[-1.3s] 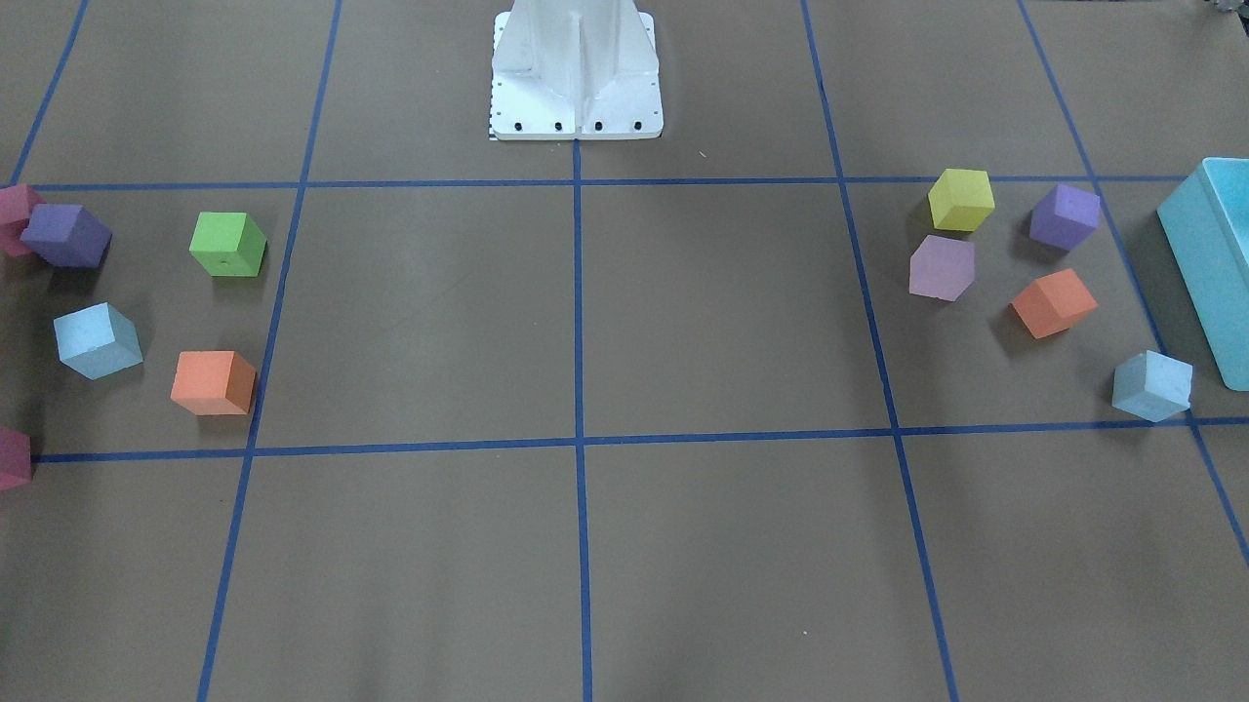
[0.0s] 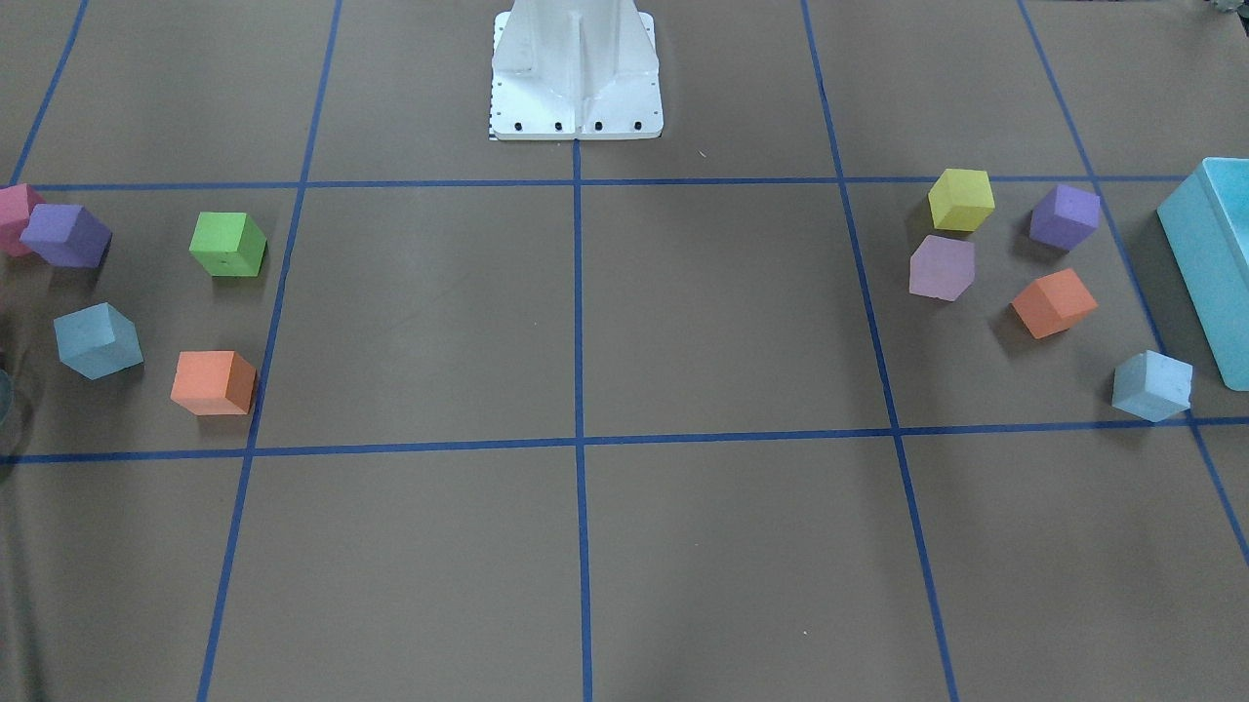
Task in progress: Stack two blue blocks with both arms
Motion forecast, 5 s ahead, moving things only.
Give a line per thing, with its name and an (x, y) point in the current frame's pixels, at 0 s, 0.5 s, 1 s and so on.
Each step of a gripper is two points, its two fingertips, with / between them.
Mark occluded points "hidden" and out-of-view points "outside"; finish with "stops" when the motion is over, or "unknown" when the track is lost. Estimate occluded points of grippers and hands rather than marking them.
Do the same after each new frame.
robot's right gripper: outside outside outside (2, 378)/outside (26, 329)/outside (59, 312)/outside (96, 320)/(14, 337) (121, 332)/(41, 350) (126, 328)/(47, 346) (129, 329)/(52, 347) (129, 332)/(69, 347)

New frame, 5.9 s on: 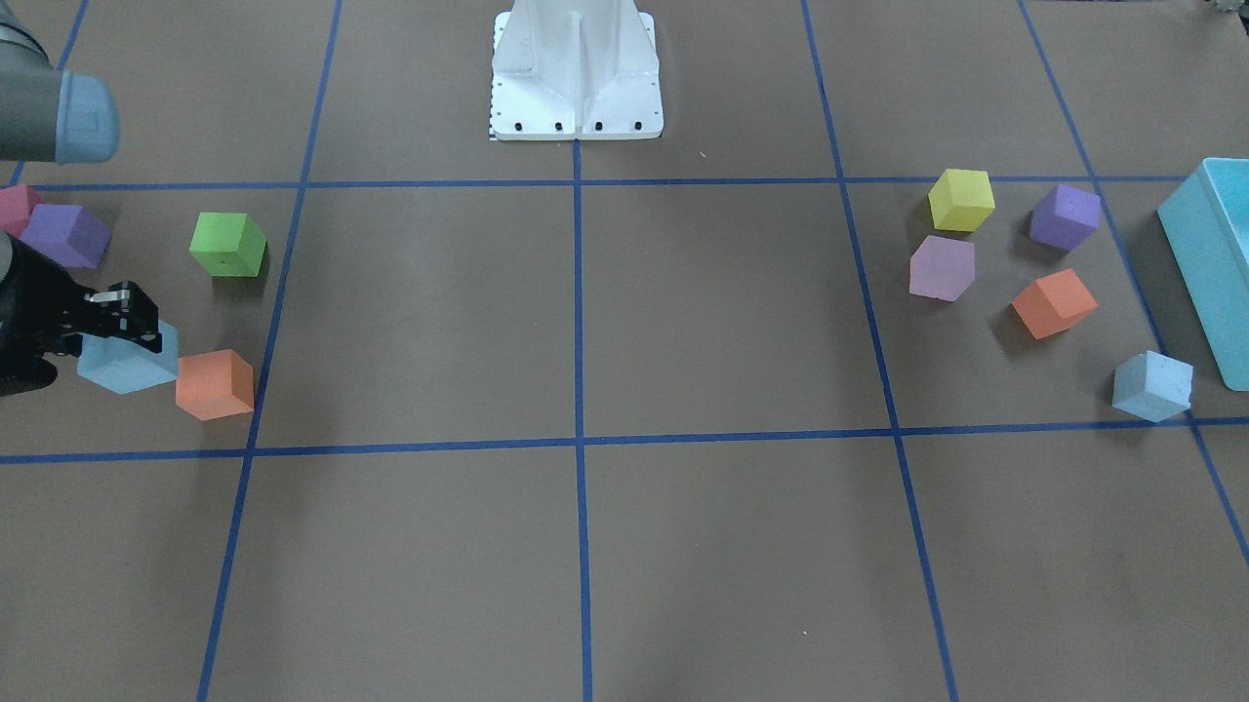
light blue block: (129, 355) (328, 305) (452, 277) (507, 282) (550, 292) (570, 324) (577, 336) stops
light blue block: (1151, 386) (1151, 386) (1151, 386) (1151, 386) (1151, 386) (1151, 386) (1151, 386) (1151, 386) (1148, 386) (1146, 386) (1080, 396)
robot's left gripper: outside outside outside/(1232, 395) outside/(1190, 402) (1246, 396)/(1174, 389) (1239, 390)/(1168, 384) (1214, 390)/(1143, 383) (1204, 392)/(1133, 383) (1191, 395)/(1123, 384) (1169, 397)/(1125, 389) (1131, 422)/(1091, 415)
robot's right gripper: (156, 344)/(104, 355) (355, 297)/(303, 302) (479, 270)/(432, 272) (540, 276)/(497, 276) (571, 290)/(529, 291) (590, 325)/(549, 326) (598, 334)/(528, 338) (551, 323)/(472, 327) (512, 326)/(431, 332) (467, 336)/(384, 343) (377, 358)/(290, 369)

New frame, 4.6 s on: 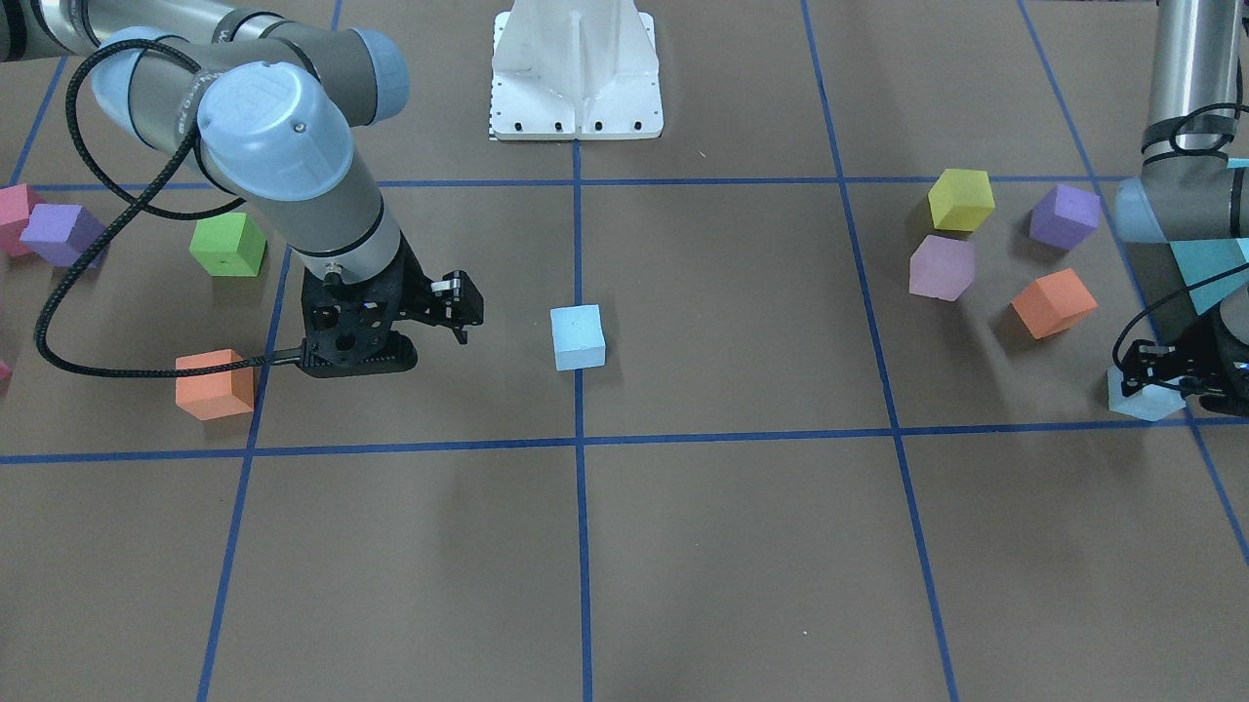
light blue block: (1146, 386) (1067, 398) (980, 404) (828, 360) (676, 316) (585, 295) (579, 305) (576, 312) stops
robot's left gripper: (1166, 398)/(1125, 391) (1121, 427)/(1081, 420) (998, 414)/(956, 415) (778, 358)/(737, 364) (645, 302)/(604, 308) (602, 289)/(563, 296) (594, 301)/(555, 308) (595, 312)/(556, 319) (597, 315)/(558, 322) (600, 319)/(560, 326) (616, 313)/(546, 324)
robot's right gripper: (460, 337)/(377, 344) (345, 362)/(257, 375) (150, 389)/(52, 409) outside outside stops

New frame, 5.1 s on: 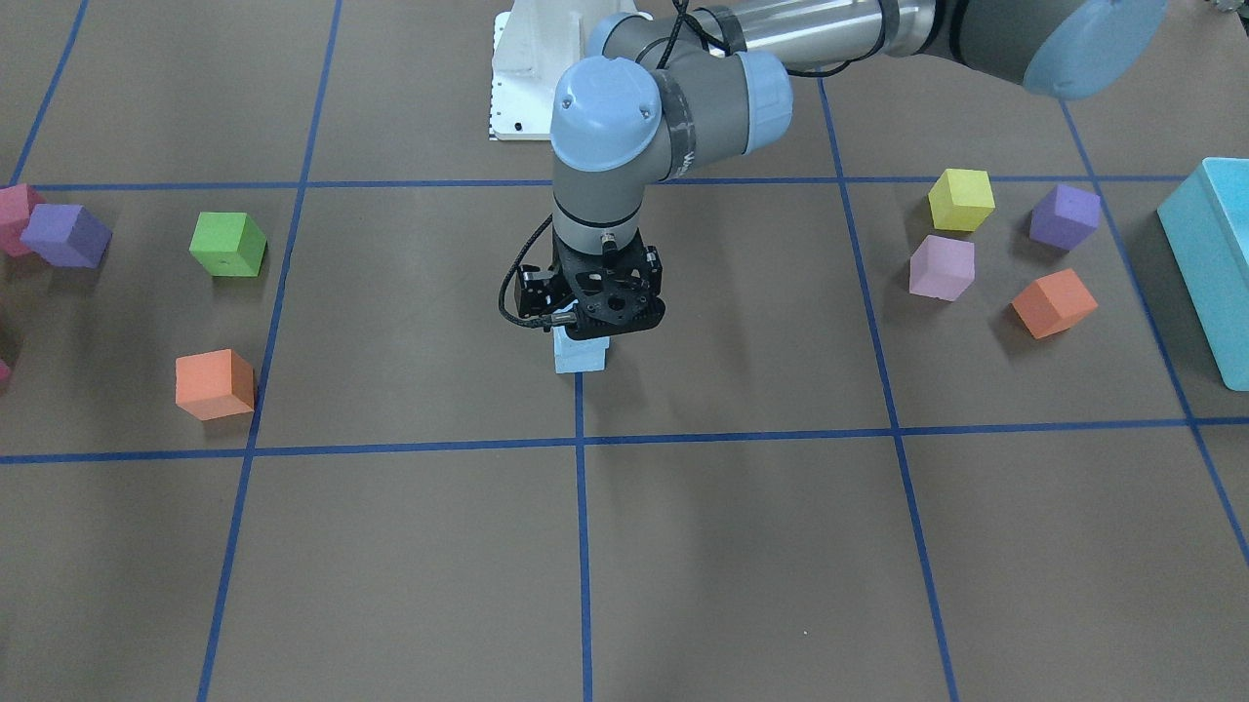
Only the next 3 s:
robot's left gripper: (623, 313)/(550, 325) (828, 339)/(743, 342) (1106, 358)/(1017, 350) outside outside outside outside

